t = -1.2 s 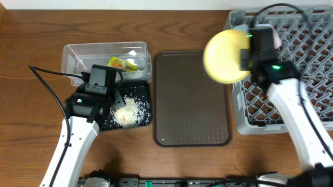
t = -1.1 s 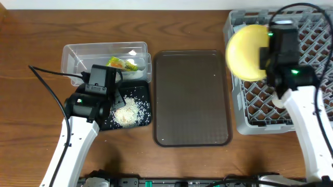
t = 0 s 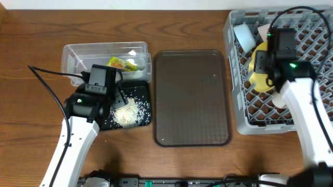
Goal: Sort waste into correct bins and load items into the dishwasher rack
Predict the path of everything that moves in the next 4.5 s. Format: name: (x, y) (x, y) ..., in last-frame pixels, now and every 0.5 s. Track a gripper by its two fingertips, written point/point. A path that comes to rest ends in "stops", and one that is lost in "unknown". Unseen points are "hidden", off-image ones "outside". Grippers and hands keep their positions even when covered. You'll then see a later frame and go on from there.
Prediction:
robot's left gripper: (102, 95)/(123, 88) (107, 102)/(130, 98) (102, 116)/(128, 114) (99, 117)/(126, 116) (99, 117)/(126, 116) (99, 117)/(126, 116) (99, 117)/(126, 116) (98, 117)/(126, 116) (91, 106)/(119, 107) (94, 101)/(122, 104)
robot's right gripper: (263, 57)/(283, 58) (248, 80)/(269, 84) (247, 102)/(275, 105) (247, 116)/(275, 119) (247, 114)/(277, 114) (244, 104)/(273, 102) (242, 106)/(271, 105) stops

